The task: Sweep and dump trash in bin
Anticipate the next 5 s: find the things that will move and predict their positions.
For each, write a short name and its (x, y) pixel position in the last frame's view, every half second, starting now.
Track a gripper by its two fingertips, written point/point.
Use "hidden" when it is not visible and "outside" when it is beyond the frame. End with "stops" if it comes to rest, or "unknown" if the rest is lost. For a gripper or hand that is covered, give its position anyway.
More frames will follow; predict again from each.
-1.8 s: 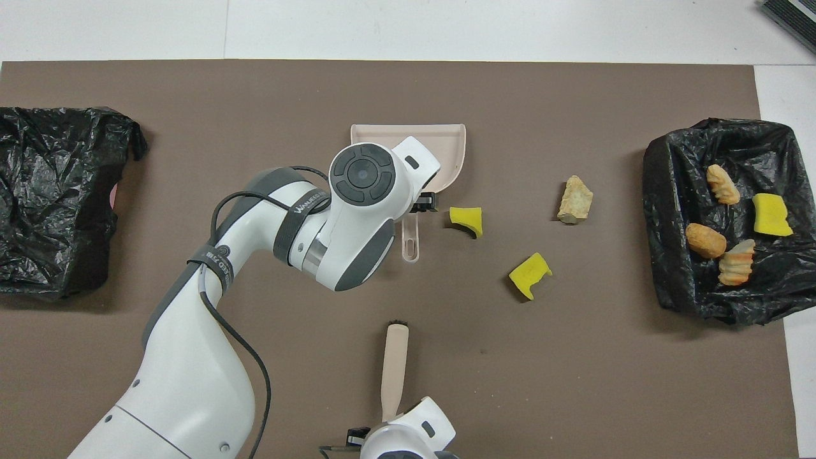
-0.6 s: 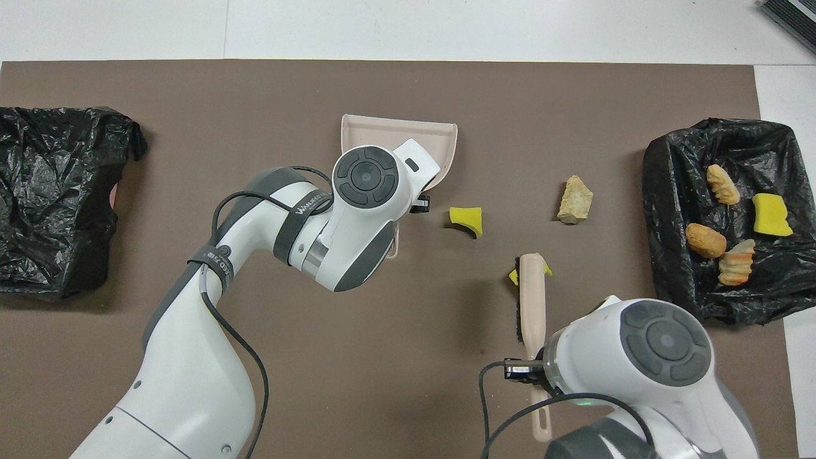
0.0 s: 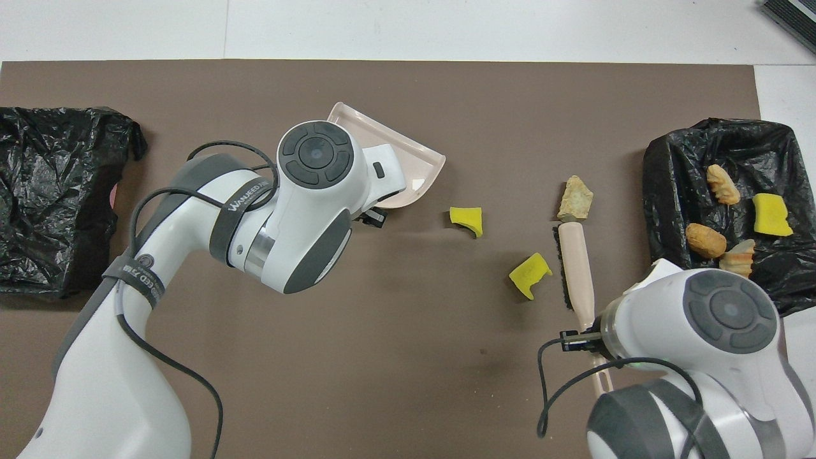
beige dustpan: (377, 163) (366, 190) (361, 216) (363, 233) (366, 242) (365, 245) (362, 251) (360, 256) (365, 260) (374, 266) (388, 279)
beige hand brush: (585, 307) (608, 268) (626, 226) (620, 205) (601, 212) (544, 235) (472, 261) (416, 273) (454, 279) (511, 286) (571, 306)
small yellow sponge scrap: (467, 219) (467, 219) (467, 219) (467, 219) (467, 219) (464, 219) (424, 219) (379, 221) (391, 229) (412, 240) (427, 255)
tan bread chunk: (575, 200) (575, 200) (575, 200) (575, 200) (573, 201) (517, 224) (441, 252) (383, 263) (387, 268) (398, 275) (413, 288)
robot's left gripper: (357, 214)/(341, 206) (329, 226)/(318, 214) (313, 241)/(306, 227) (317, 259)/(310, 244) (318, 269)/(312, 254) (318, 272)/(312, 257) (315, 278)/(309, 263) (312, 284)/(306, 269) (312, 284)/(306, 269) (323, 290)/(318, 275) (340, 306)/(336, 290)
robot's right gripper: (595, 340)/(580, 342) (619, 299)/(605, 301) (639, 254)/(625, 258) (634, 230)/(620, 234) (617, 235)/(604, 240) (558, 257)/(546, 262) (484, 287)/(472, 291) (426, 303)/(414, 306) (446, 305)/(433, 306) (519, 315)/(505, 315) (584, 334)/(571, 333)

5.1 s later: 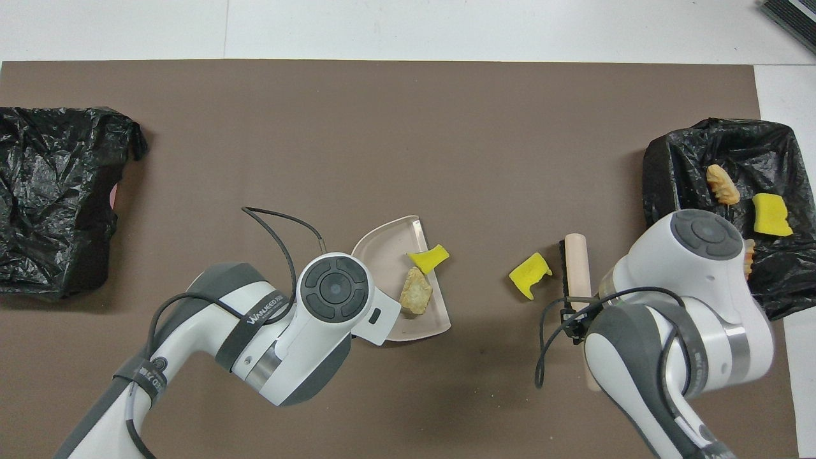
beige dustpan: (390, 282) (389, 284) (386, 285) (384, 286) (381, 285) (372, 283) (336, 262) (276, 237) (161, 214) (30, 209) (4, 207)
beige hand brush: (583, 310) (584, 322) (554, 312) (501, 309) (441, 323) (454, 324) (454, 330) (437, 345) (404, 375) stops
small yellow sponge scrap: (430, 258) (428, 260) (426, 262) (419, 264) (400, 266) (384, 263) (351, 242) (292, 216) (177, 192) (38, 187) (5, 214)
larger yellow sponge scrap: (529, 274) (529, 274) (512, 277) (474, 284) (413, 299) (401, 300) (365, 281) (306, 259) (193, 241) (61, 238) (9, 249)
tan bread chunk: (416, 291) (414, 293) (412, 295) (405, 296) (387, 297) (372, 297) (334, 278) (273, 256) (157, 237) (23, 233) hidden
robot's left gripper: (340, 306)/(336, 291) (338, 309)/(334, 294) (336, 311)/(331, 295) (335, 312)/(331, 296) (333, 312)/(329, 296) (318, 303)/(315, 287) (292, 287)/(290, 271) (216, 251)/(214, 234) (84, 233)/(81, 214) outside outside
robot's right gripper: (588, 339)/(575, 338) (588, 352)/(575, 351) (570, 337)/(558, 336) (506, 337)/(494, 339) (441, 353)/(429, 354) (459, 353)/(447, 353) (483, 350)/(470, 351) (438, 380)/(425, 381) (413, 408)/(400, 409) (415, 407)/(395, 409) (447, 374)/(393, 377)

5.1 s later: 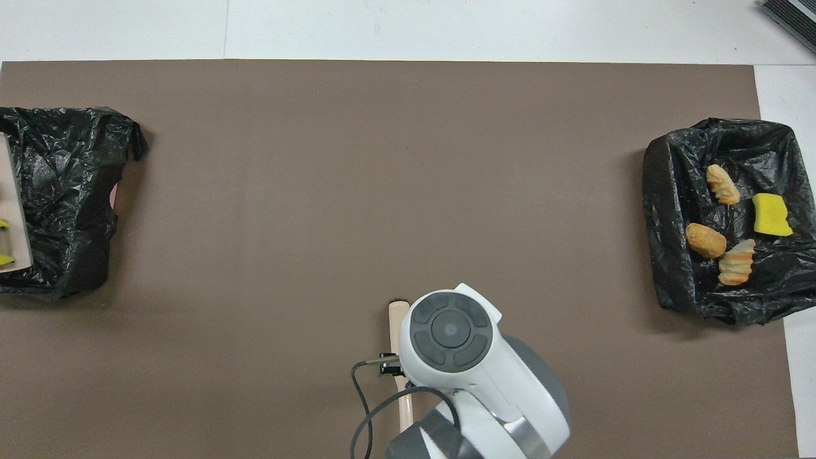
beige dustpan: (0, 207) hidden hidden hidden (89, 180) (182, 170) (296, 155) (354, 164) (375, 171) (391, 178) (394, 184)
larger yellow sponge scrap: (0, 251) (3, 252) (34, 257) (42, 258) (42, 258) (42, 258) hidden (42, 258) stops
robot's left gripper: outside outside outside outside outside (152, 214)/(139, 201) (270, 206)/(255, 199) (342, 215)/(326, 212) (374, 217)/(357, 216) (392, 224)/(376, 223) (401, 229)/(385, 229)
robot's right gripper: (456, 363)/(401, 367) (535, 297)/(475, 306) (636, 239)/(575, 256) (723, 220)/(660, 231) (762, 218)/(695, 226) stops

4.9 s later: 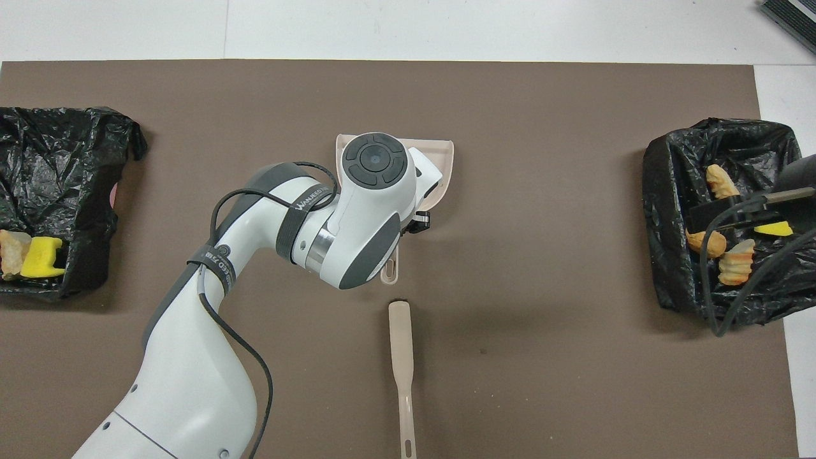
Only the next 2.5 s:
robot's left gripper: (400, 229)/(384, 229) (408, 224)/(376, 223) (342, 191)/(290, 193) (190, 194)/(122, 193) (80, 219)/(0, 212) (56, 207)/outside

